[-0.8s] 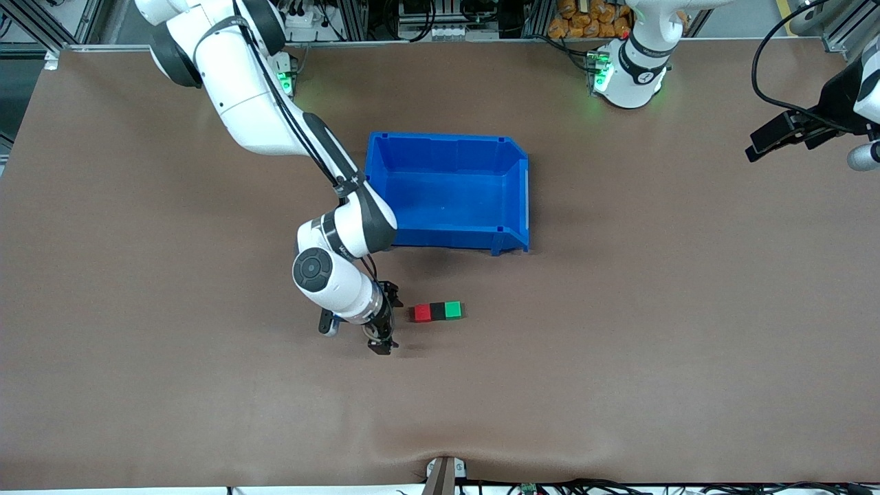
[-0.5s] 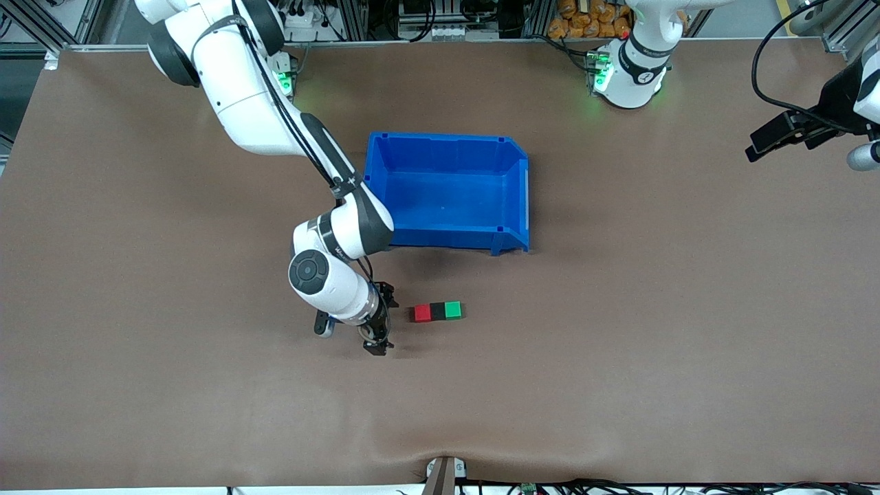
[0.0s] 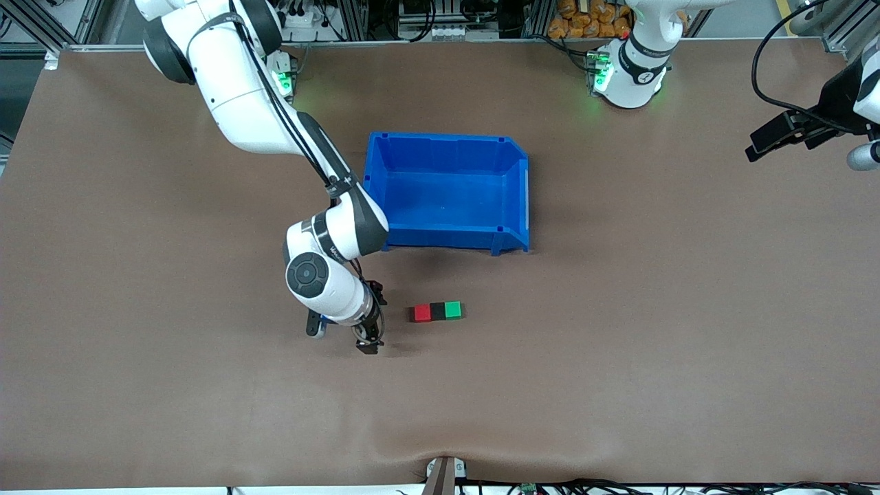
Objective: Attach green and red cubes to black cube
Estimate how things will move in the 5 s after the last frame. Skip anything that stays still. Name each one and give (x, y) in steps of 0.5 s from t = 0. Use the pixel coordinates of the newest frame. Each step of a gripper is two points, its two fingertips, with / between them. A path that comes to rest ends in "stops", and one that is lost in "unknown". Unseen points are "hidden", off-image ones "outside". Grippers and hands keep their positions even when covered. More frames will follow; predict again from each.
left gripper: (382, 345)/(386, 304) (366, 344)/(367, 301) (353, 341)/(348, 297) (341, 336)/(329, 294) (321, 330)/(300, 289) (294, 328)/(268, 293) (274, 322)/(243, 290) (237, 315)/(202, 289) (210, 303)/(171, 282) (183, 290)/(146, 275) (152, 272)/(117, 262)

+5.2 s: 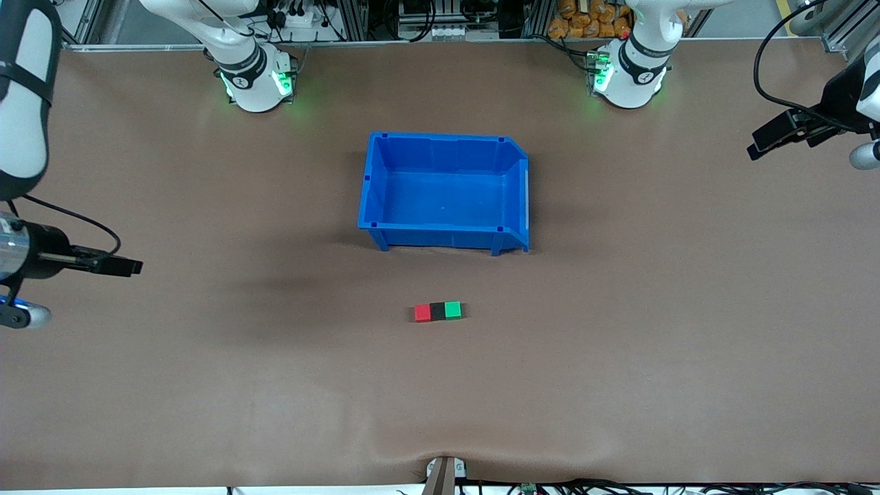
left gripper: (142, 265)/(107, 257) (114, 253)/(84, 249) (97, 226)/(72, 225) (87, 203)/(51, 201) (85, 183)/(27, 181) (85, 171)/(25, 168) (91, 163)/(30, 160) stops

